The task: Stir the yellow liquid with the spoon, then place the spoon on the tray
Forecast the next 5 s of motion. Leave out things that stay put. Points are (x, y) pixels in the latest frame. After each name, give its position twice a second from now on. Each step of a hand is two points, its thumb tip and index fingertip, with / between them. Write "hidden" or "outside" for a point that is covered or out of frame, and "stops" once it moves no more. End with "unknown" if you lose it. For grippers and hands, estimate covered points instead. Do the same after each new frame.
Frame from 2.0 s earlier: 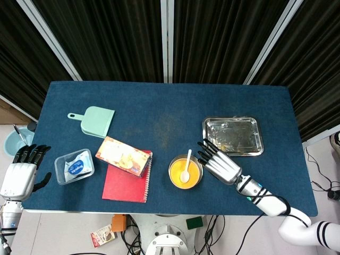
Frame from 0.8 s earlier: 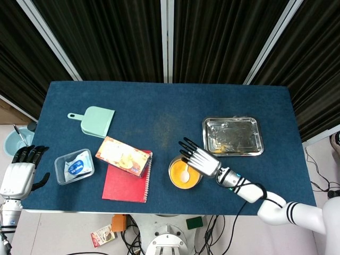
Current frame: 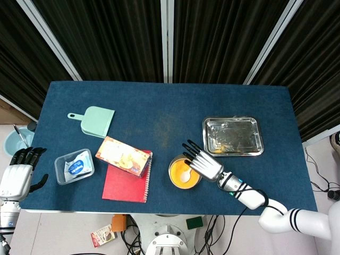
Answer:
white plastic spoon: (189, 170) (189, 170) (189, 170) (189, 168) (192, 165) (195, 162) (190, 161) (188, 166) (192, 158) (191, 158) (188, 160)
right robot hand: (193, 164)/(184, 161) (193, 164)/(184, 160) (193, 163)/(183, 159) (193, 162)/(184, 158) (195, 161)/(186, 157) (196, 161)/(188, 156) (193, 157)/(186, 156) (192, 160)/(182, 161) (195, 155)/(187, 152) (193, 155)/(190, 149) (189, 157)/(186, 149)

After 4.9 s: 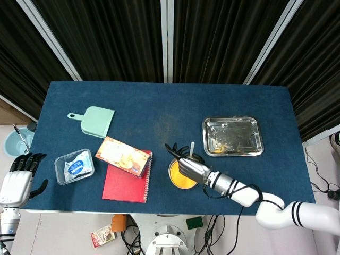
white plastic spoon: (190, 159) (182, 164) (184, 164) (193, 160) (189, 160) (186, 158) (182, 160) (180, 164) (186, 161) (215, 144) (229, 141)
right robot hand: (191, 155)/(188, 147) (184, 161)/(180, 155) (188, 160)/(181, 157) (196, 157)/(188, 153) (191, 158)/(189, 150) (188, 155)/(183, 154) (184, 159)/(181, 155) (183, 161)/(183, 157) (189, 157)/(190, 153) (219, 142)/(214, 137) (235, 137)/(230, 130)

